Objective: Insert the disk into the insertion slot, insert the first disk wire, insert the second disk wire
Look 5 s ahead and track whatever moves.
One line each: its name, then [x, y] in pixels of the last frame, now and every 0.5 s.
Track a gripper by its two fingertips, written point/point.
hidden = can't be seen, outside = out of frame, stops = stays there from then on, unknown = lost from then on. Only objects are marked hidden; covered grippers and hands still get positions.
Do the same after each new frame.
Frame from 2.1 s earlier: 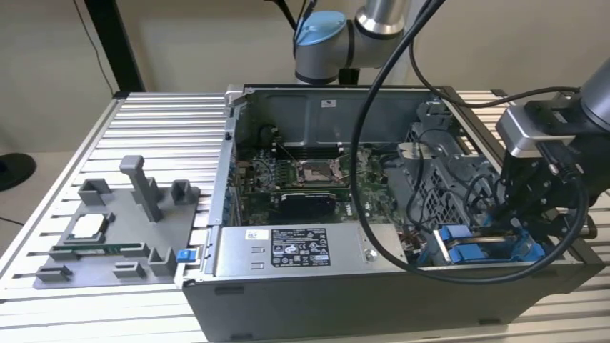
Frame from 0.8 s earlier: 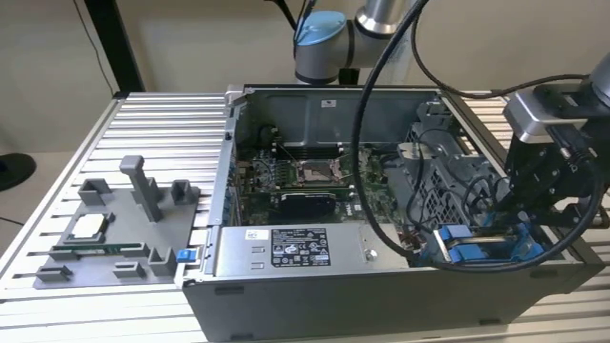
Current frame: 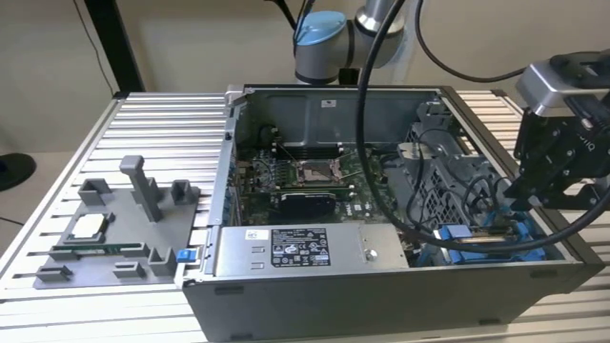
gripper: [508, 165]/[543, 226] [508, 162]/[542, 222] [514, 160]/[549, 219] [518, 158]/[554, 216] [518, 158]/[554, 216] [518, 157]/[554, 215] [518, 156]/[553, 213] [517, 154]/[552, 211] [516, 153]/[551, 209] stops

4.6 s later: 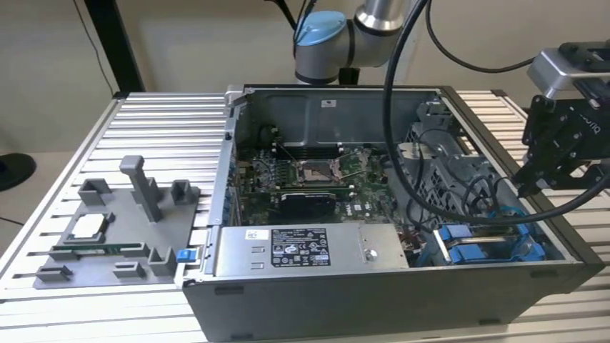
black disk cable: [497, 189] [497, 189] [497, 189] [497, 189] [496, 188] [495, 186] [494, 182] [493, 178] [492, 175] [489, 173] [481, 173]
gripper: [516, 152]/[550, 207] [514, 152]/[548, 207] [517, 152]/[551, 207] [518, 154]/[551, 209] [516, 155]/[549, 210] [524, 186]/[524, 186] [524, 185]/[524, 185] [526, 178]/[526, 178] [523, 171]/[523, 171] [519, 165]/[519, 165] [509, 164]/[509, 164]

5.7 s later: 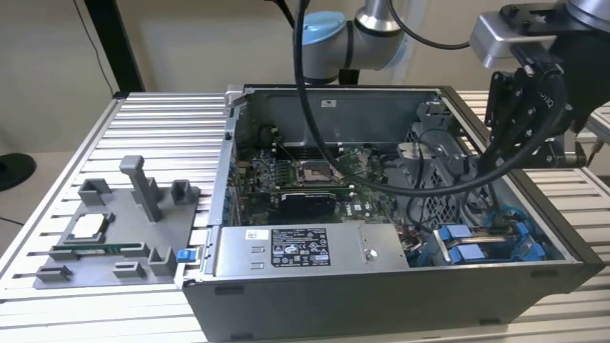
black disk cable: [470, 173] [469, 175] [467, 177] [466, 179] [465, 181] [464, 183] [464, 184] [463, 187] [464, 188] [466, 190] [468, 191]
gripper: [488, 168]/[488, 168] [479, 171]/[479, 171] [480, 175]/[480, 175] [483, 179]/[483, 179] [481, 184]/[481, 184] [483, 187]/[483, 187] [482, 188]/[482, 188] [478, 192]/[478, 192] [478, 195]/[478, 195] [481, 201]/[481, 201] [486, 209]/[486, 209]

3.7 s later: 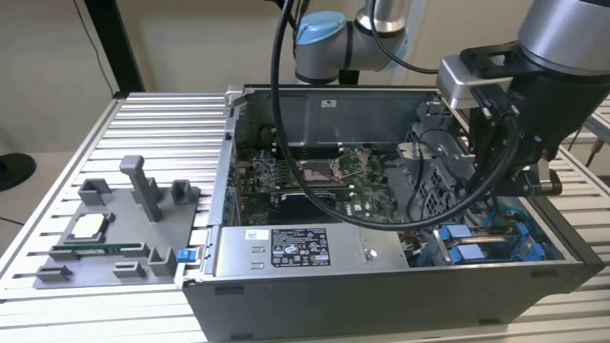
gripper: [477, 193]/[477, 193] [478, 197]/[478, 197] [483, 205]/[483, 205] [488, 210]/[488, 210] [492, 213]/[492, 213] [495, 215]/[495, 215] stops

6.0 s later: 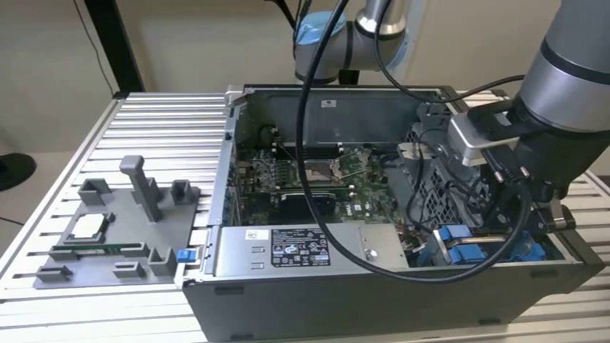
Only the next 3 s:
gripper: [494, 218]/[494, 218] [494, 218]/[494, 218] [493, 219]/[493, 219] [492, 221]/[492, 221] [491, 222]/[491, 222] [481, 184]/[519, 243] [489, 171]/[530, 231]

